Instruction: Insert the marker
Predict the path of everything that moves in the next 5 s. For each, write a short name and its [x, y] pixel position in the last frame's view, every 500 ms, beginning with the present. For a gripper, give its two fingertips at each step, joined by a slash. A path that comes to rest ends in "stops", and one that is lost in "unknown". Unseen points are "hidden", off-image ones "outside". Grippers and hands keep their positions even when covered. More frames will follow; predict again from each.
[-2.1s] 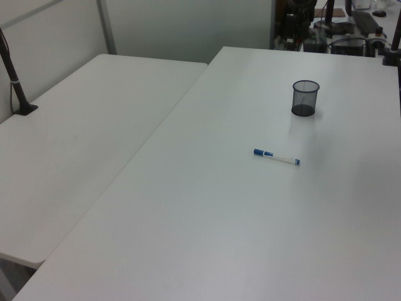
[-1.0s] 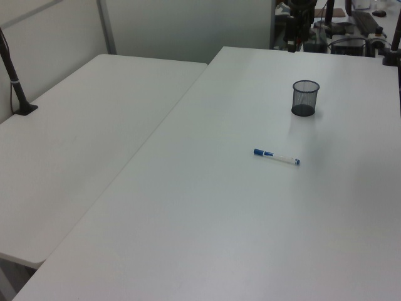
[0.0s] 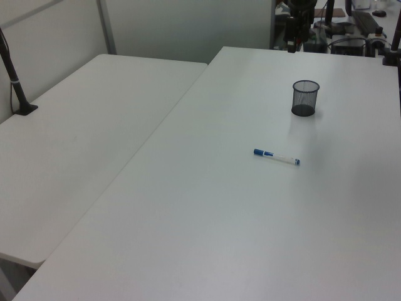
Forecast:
blue and white marker: [276, 157] [276, 157] [276, 157] [276, 157] [276, 157] [276, 157] [276, 156] [274, 148] [271, 105] [280, 55] [287, 52]
gripper: [304, 42]/[292, 53] [303, 43]/[292, 53] [305, 49]/[296, 60] [286, 83]/[277, 94] [275, 126]/[266, 140] [268, 145]/[261, 157] [266, 152]/[262, 158] [265, 152]/[263, 155] [256, 106]/[254, 108] [273, 27]/[270, 28] [281, 48]/[278, 49]

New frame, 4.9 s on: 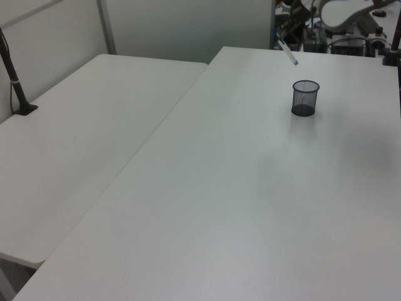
blue and white marker: [286, 48] [293, 69] [293, 73] [295, 71] [296, 71] [296, 69] [297, 70] [299, 76] [293, 77] [304, 93] [304, 93]
gripper: [279, 39]/[276, 41] [285, 62]/[283, 64] [286, 65]/[284, 67] [289, 62]/[286, 64] [289, 62]/[286, 64] [289, 58]/[287, 60] [292, 57]/[290, 59] [292, 68]/[290, 70] [287, 66]/[283, 70] [294, 59]/[282, 69] [291, 54]/[276, 63]

